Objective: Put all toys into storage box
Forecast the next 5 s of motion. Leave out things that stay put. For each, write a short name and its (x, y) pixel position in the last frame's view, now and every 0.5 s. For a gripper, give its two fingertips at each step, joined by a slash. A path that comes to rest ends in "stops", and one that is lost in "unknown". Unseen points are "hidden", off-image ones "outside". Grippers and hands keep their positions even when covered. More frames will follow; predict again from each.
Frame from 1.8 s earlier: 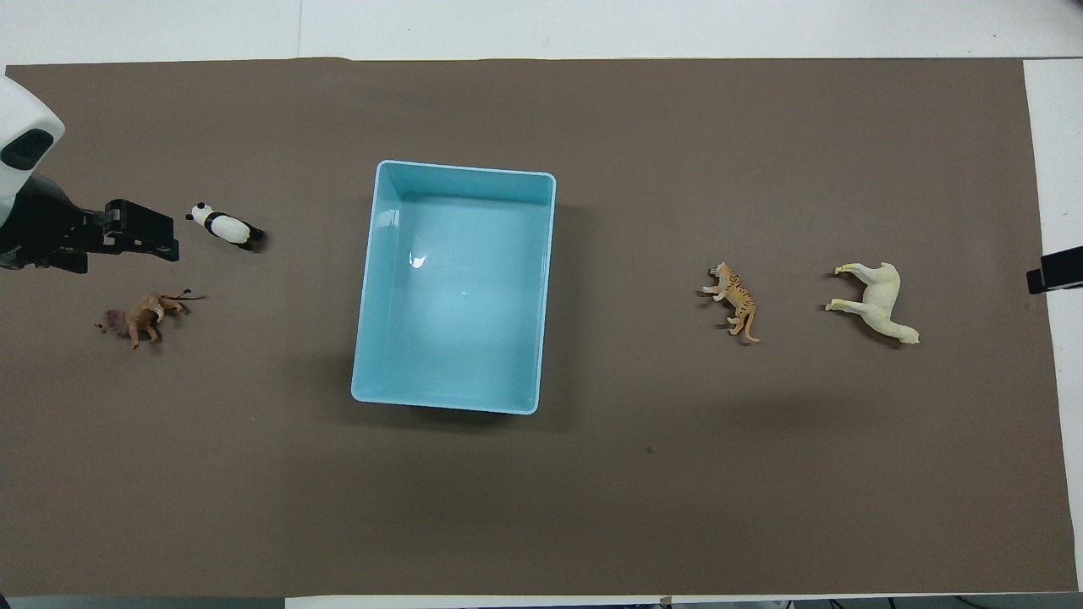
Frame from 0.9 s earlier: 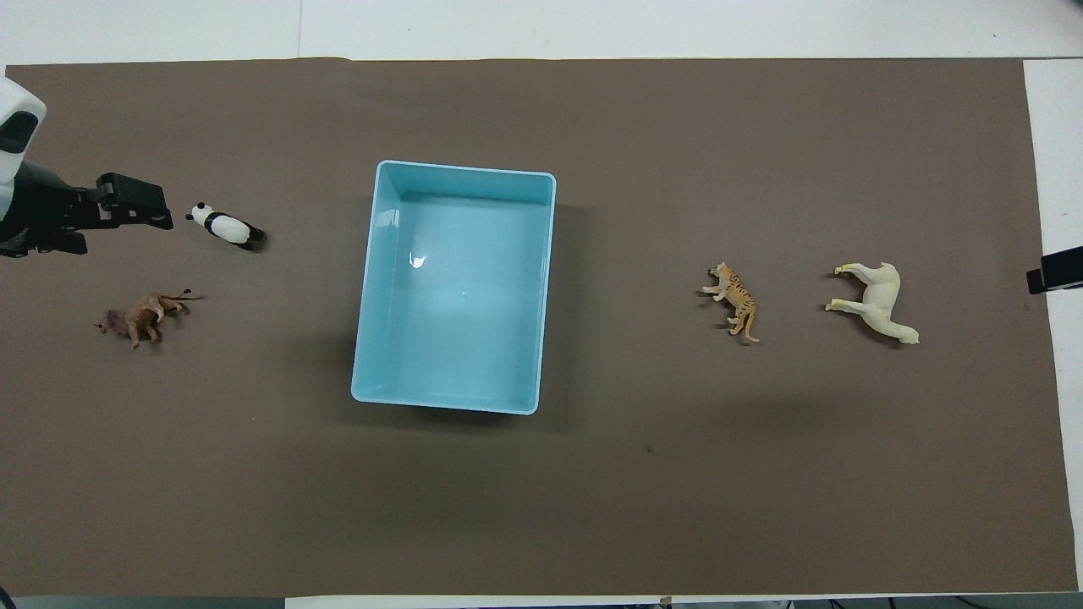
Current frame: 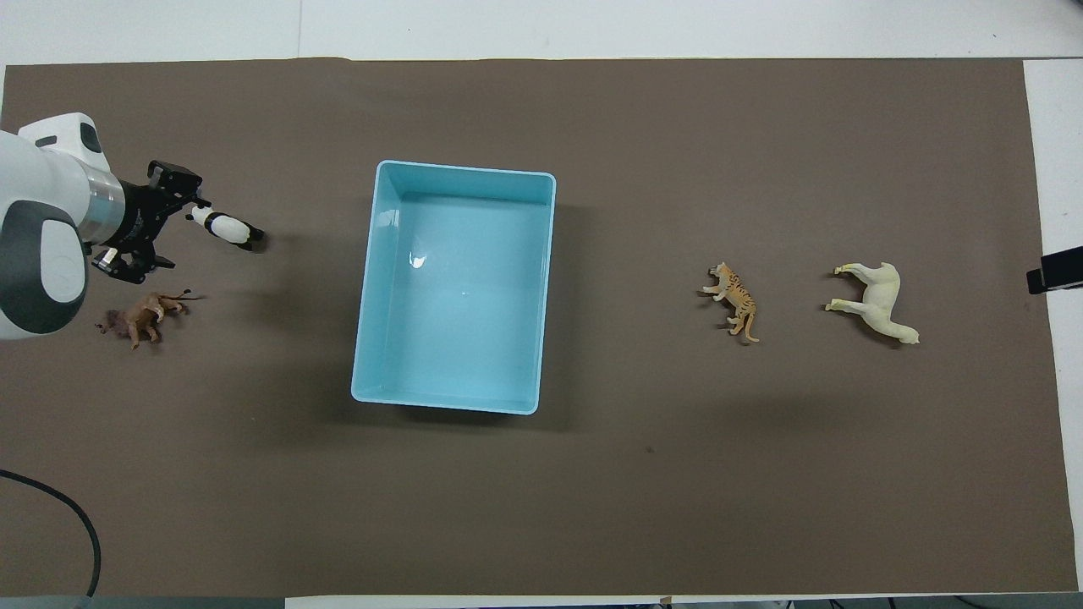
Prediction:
toy panda: (227, 227) (227, 227) (226, 232) (224, 235) (233, 221) (306, 207) (447, 259) (452, 294) stops
cream toy horse: (875, 301) (875, 301) (875, 301) (875, 301) (875, 301) (874, 302) (872, 304) (879, 305) (902, 275) (797, 210) (612, 238)
robot's left gripper: (201, 202)/(168, 259) (224, 211)/(199, 265) (228, 207)/(210, 261) (230, 227)/(222, 251) (223, 209)/(214, 232) (324, 191)/(313, 218) (459, 253)/(448, 277) (457, 246)/(432, 302) (311, 204)/(280, 269) (210, 251)/(154, 296) (172, 299)/(109, 327)
robot's right gripper: outside/(1037, 282) outside/(1026, 269) (1022, 225)/(948, 230) (943, 247)/(879, 247) (897, 286)/(837, 279) (899, 296)/(840, 288) (896, 302)/(844, 295) (890, 308)/(863, 304) (907, 273)/(880, 267) (840, 192)/(810, 181) (608, 227)/(578, 214)

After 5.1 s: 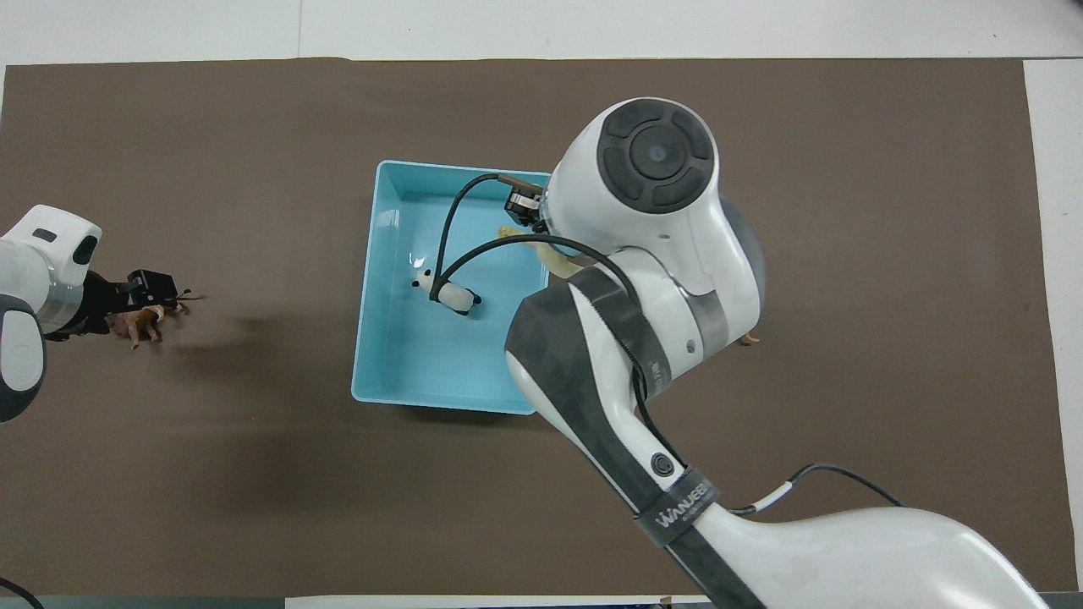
brown toy lion: (146, 316) (146, 316) (146, 316) (146, 316) (146, 316) (146, 314) (146, 305) (142, 297) (129, 285) (176, 223) (356, 225)
cream toy horse: (555, 259) (483, 313) (479, 323) stops
orange toy tiger: (734, 299) (734, 299) hidden (734, 299) (734, 299) (734, 299) (734, 299) (734, 299) (731, 299) (747, 273) (738, 214)
robot's left gripper: (167, 298)/(103, 324) (159, 297)/(99, 322) (160, 309)/(101, 333) (170, 312)/(111, 335) (175, 316)/(118, 339) (174, 317)/(121, 338) (161, 323)/(141, 331) (154, 325)/(147, 328) (151, 317)/(144, 320) (203, 256)/(197, 261) (397, 255)/(392, 262)
robot's right gripper: (568, 243)/(538, 230) (515, 301)/(462, 279) (700, 224)/(626, 205) (814, 183)/(747, 192) (783, 240)/(723, 253) (776, 264)/(719, 282) (760, 289)/(705, 308) (759, 297)/(708, 315) (746, 298)/(722, 306) (763, 275)/(741, 280) (745, 222)/(719, 220)

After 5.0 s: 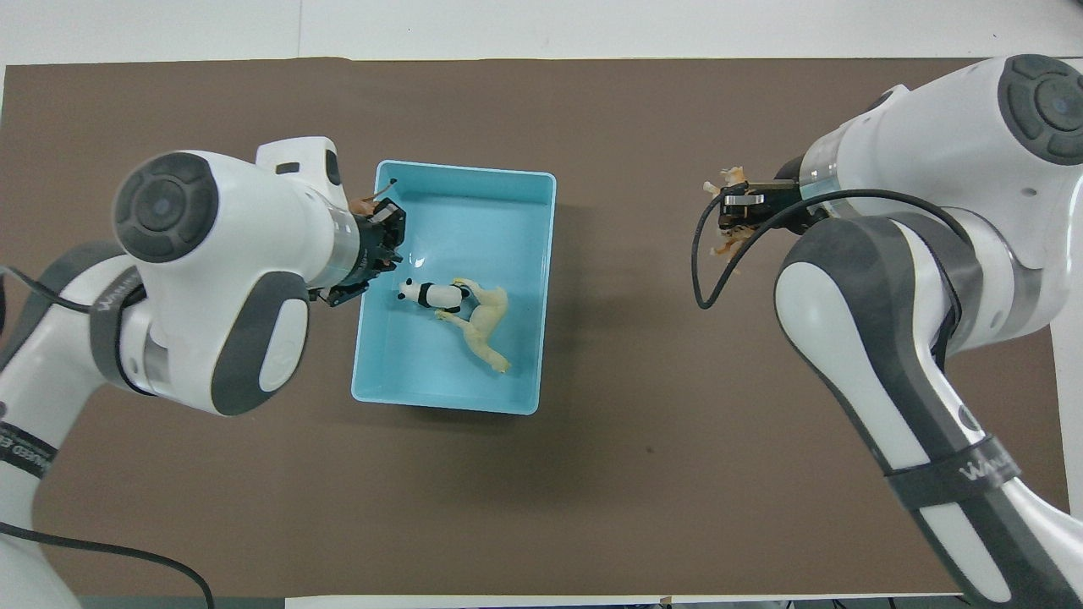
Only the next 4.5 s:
brown toy lion: (357, 225) (432, 267) (436, 248) stops
orange toy tiger: (738, 213) (582, 257) (516, 287) (504, 328) stops
robot's left gripper: (398, 256)/(393, 262) (454, 276)/(435, 298) (394, 228)/(354, 285) (238, 216)/(182, 266) (203, 272)/(121, 286) (195, 288)/(111, 295) (205, 297)/(120, 300) (204, 297)/(121, 301) (205, 292)/(123, 298) (205, 278)/(123, 285)
robot's right gripper: (744, 222)/(718, 220) (584, 272)/(557, 267) (536, 292)/(509, 286) (548, 312)/(475, 304) (694, 233)/(617, 229) (927, 215)/(841, 211) (1058, 255)/(969, 252) outside/(998, 277) outside/(1014, 279) outside/(1008, 281)

